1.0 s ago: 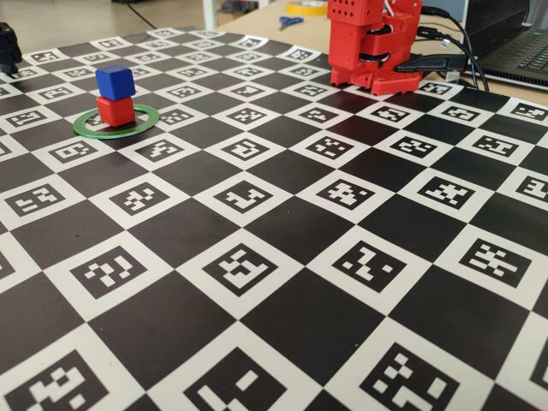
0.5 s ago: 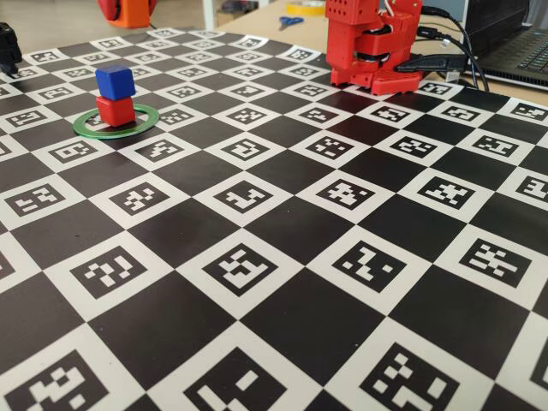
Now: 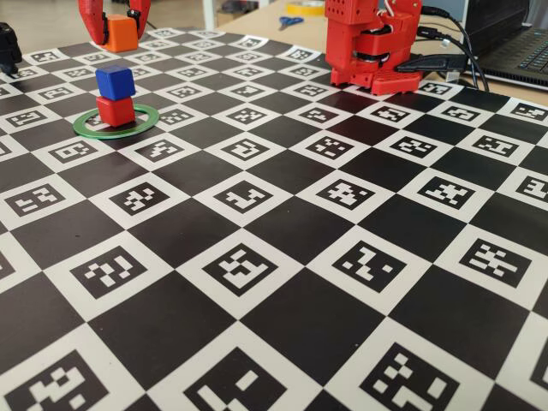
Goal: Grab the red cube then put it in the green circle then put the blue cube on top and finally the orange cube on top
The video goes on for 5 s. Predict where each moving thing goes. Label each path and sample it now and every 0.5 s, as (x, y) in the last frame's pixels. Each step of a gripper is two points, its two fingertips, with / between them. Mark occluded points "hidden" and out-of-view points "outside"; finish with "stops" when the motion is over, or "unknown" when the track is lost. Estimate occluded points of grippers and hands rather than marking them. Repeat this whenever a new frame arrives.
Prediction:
orange cube: (119, 33) (111, 45) (106, 45) (107, 49) (108, 53) stops
red robot gripper: (103, 44)/(136, 39) (93, 56)/(128, 51) (88, 56)/(122, 51) (90, 59)/(124, 54) (91, 62)/(126, 56) (95, 63)/(129, 58) (63, 66)/(132, 63) (56, 62)/(147, 62) (91, 10)/(164, 19) outside (218, 27)/(215, 25)

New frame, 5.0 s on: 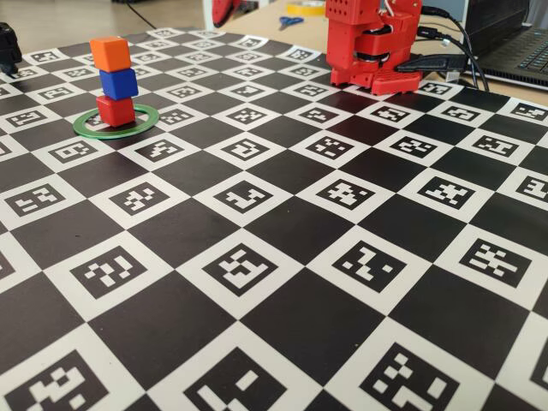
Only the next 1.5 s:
red robot gripper: (218, 27)/(215, 25) (258, 67)/(254, 66) (282, 90)/(277, 89) (295, 101)/(290, 100)

